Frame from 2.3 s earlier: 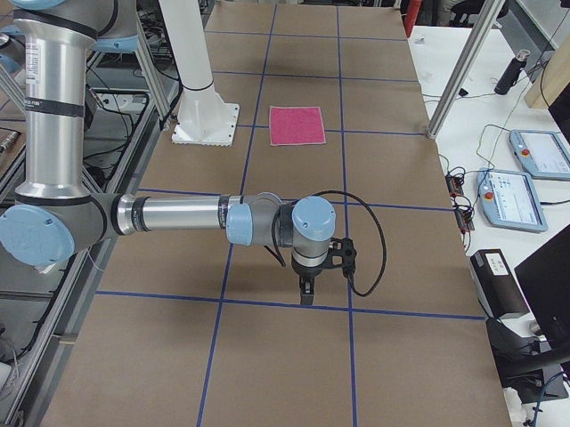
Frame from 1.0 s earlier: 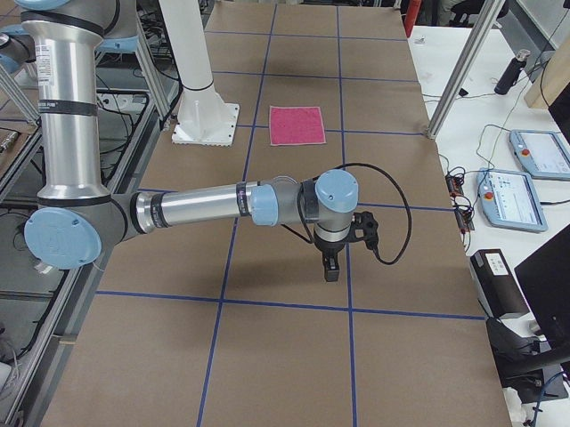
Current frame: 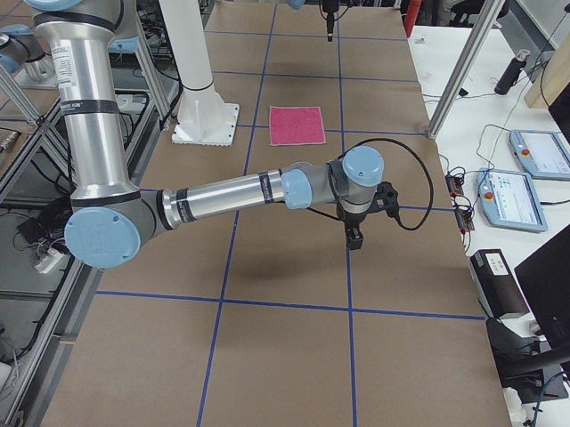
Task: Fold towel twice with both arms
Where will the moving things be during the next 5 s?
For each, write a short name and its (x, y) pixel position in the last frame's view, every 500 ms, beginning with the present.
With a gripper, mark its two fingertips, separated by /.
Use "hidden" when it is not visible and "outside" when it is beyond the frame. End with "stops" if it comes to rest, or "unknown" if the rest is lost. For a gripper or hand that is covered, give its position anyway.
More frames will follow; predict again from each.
robot's left gripper: (328, 35)/(328, 42) (298, 68)/(303, 74) (277, 87)/(282, 93) (273, 99)/(278, 105) (273, 103)/(278, 108) (271, 106)/(276, 111) (270, 108)/(274, 113) (272, 111)/(272, 111) (273, 111)/(273, 111) (282, 108)/(282, 108) (286, 107)/(286, 107)
robot's right gripper: (343, 215)/(350, 243) (343, 199)/(346, 226) (335, 178)/(336, 203) (329, 170)/(330, 194) (328, 169)/(329, 193) (329, 167)/(330, 192) (329, 167)/(330, 191) (328, 167)/(329, 192) (323, 152)/(321, 175) (312, 137)/(308, 158) (305, 131)/(300, 151)

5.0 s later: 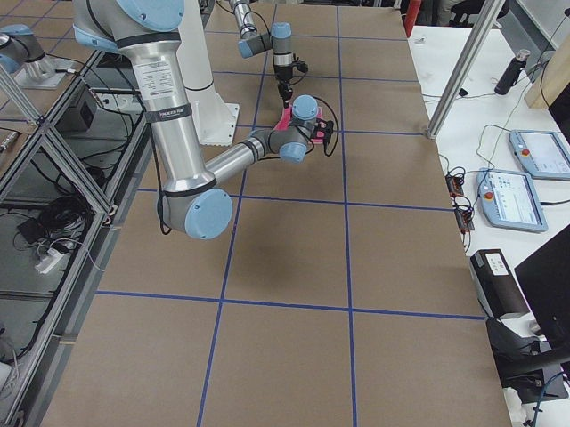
robot's left gripper: (286, 107)/(286, 107) (286, 107)/(286, 107) (286, 107)/(286, 107) (285, 107)/(286, 107) (285, 107)/(286, 107) (285, 107)/(286, 107) (286, 107)/(286, 107) (286, 106)/(286, 106) (290, 103)/(290, 103) (295, 101)/(295, 101) (302, 102)/(302, 102)
robot's right gripper: (306, 131)/(301, 151) (297, 126)/(290, 146) (284, 124)/(276, 143) (278, 127)/(270, 144) (275, 128)/(268, 144) (274, 131)/(268, 143) (272, 135)/(269, 139) (271, 135)/(271, 135) (277, 130)/(277, 130) (291, 127)/(291, 127) (303, 127)/(303, 128)

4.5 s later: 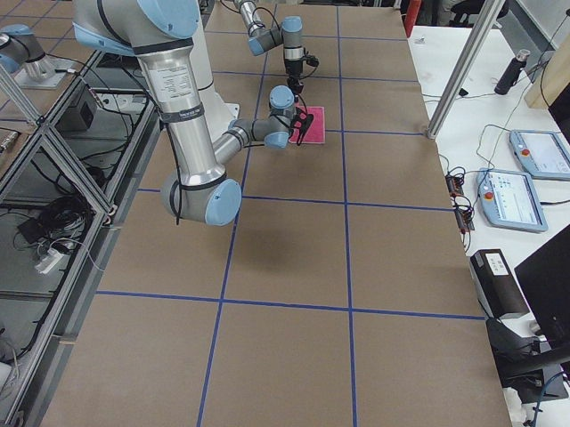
robot's left gripper: (295, 101)/(295, 101) (302, 102)/(302, 102) (305, 104)/(306, 104) (309, 103)/(309, 103) (312, 103)/(312, 103) (312, 104)/(312, 104) (312, 104)/(313, 104) (313, 104)/(313, 104) (313, 104)/(313, 104) (310, 102)/(318, 106) (314, 97)/(324, 101)
robot's right gripper: (292, 127)/(292, 128) (304, 128)/(304, 128) (311, 128)/(311, 128) (314, 129)/(314, 129) (316, 129)/(316, 129) (317, 129)/(317, 129) (319, 129)/(319, 129) (319, 130)/(319, 130) (319, 129)/(319, 130) (321, 123)/(316, 132) (324, 116)/(314, 134)

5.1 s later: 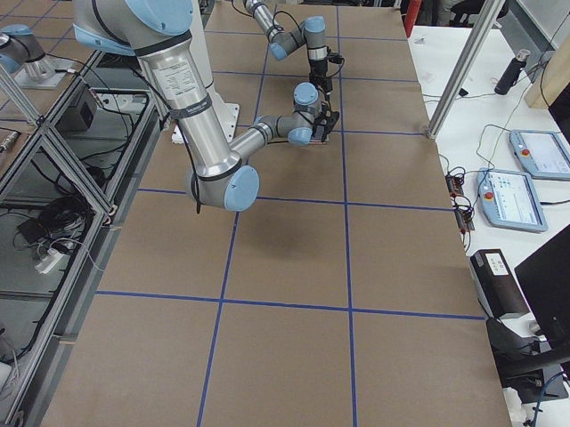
pink and grey towel: (313, 125) (313, 125) (313, 125) (313, 125) (313, 125) (313, 125) (313, 125) (309, 123) (303, 119) (296, 115) (291, 112)
robot's left gripper: (316, 95)/(326, 99) (324, 83)/(334, 87) (326, 81)/(336, 85) (326, 80)/(336, 84) (326, 81)/(336, 85) (326, 80)/(336, 84) (327, 80)/(337, 84) (329, 78)/(339, 81) (330, 75)/(340, 79) stops
robot's right gripper: (323, 117)/(313, 135) (318, 123)/(309, 140) (311, 124)/(303, 141) (309, 126)/(302, 141) (308, 130)/(303, 141) (308, 132)/(304, 141) (305, 137)/(305, 137) (299, 130)/(299, 130) (279, 117)/(279, 117) (271, 102)/(271, 102) (273, 92)/(270, 101)

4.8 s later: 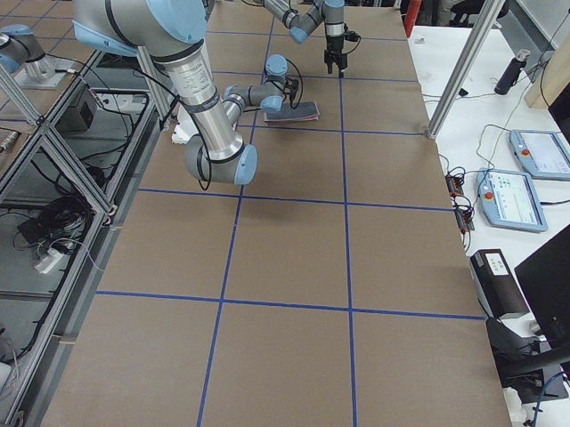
robot's left gripper: (330, 73)/(340, 77) (331, 71)/(340, 75) (325, 68)/(335, 71) (299, 72)/(309, 75) (270, 91)/(280, 95) (261, 97)/(270, 102) (260, 102)/(267, 107) (261, 105)/(266, 108) (264, 106)/(264, 107) (267, 102)/(268, 102) (290, 96)/(290, 96)
robot's right gripper: (272, 96)/(271, 101) (277, 84)/(272, 102) (303, 93)/(297, 111) (325, 111)/(321, 131) (329, 120)/(326, 141) stops

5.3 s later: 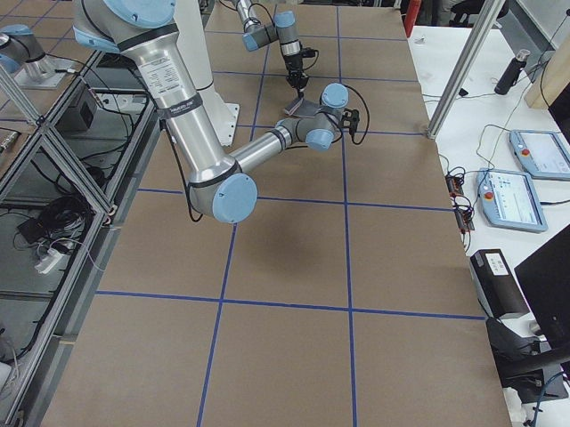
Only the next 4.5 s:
pink and grey towel: (304, 109) (309, 107) (315, 107) (318, 107) stops
robot's left gripper: (301, 96)/(301, 96) (316, 94)/(316, 94) (321, 94)/(321, 94) (329, 99)/(329, 99) (338, 100)/(339, 100) (341, 105)/(341, 105) (340, 107)/(341, 107) (337, 111)/(337, 111) (333, 113)/(333, 113) (333, 110)/(339, 110)

